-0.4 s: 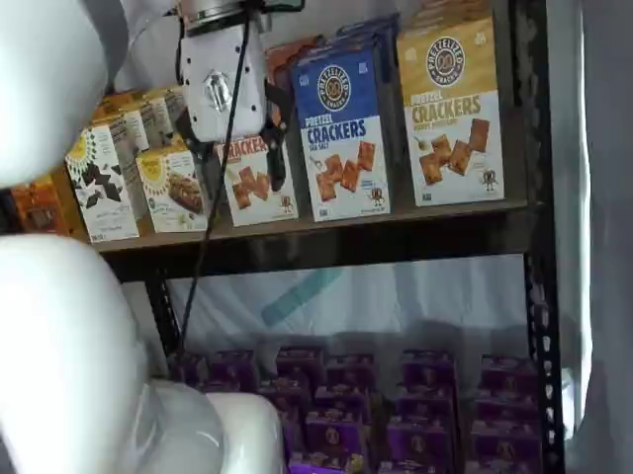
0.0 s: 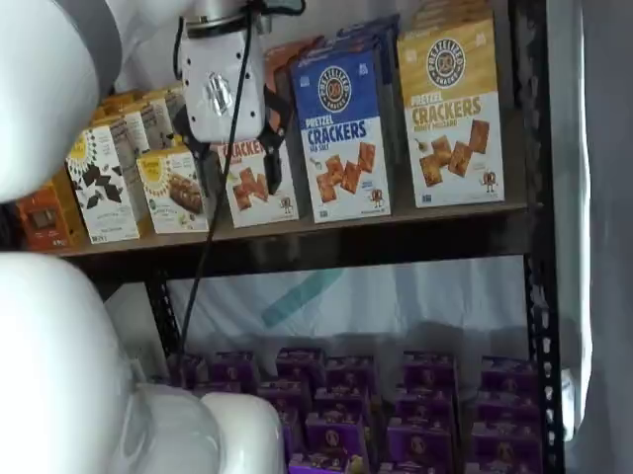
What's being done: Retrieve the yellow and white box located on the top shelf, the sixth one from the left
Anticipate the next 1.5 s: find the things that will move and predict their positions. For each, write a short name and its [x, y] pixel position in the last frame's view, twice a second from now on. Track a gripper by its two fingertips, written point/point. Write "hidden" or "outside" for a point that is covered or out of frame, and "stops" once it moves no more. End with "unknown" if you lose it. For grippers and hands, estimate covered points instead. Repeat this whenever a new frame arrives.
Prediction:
gripper: [214, 188]/[271, 188] [246, 185]/[302, 176] [304, 167]/[360, 150] [345, 135]/[401, 117]

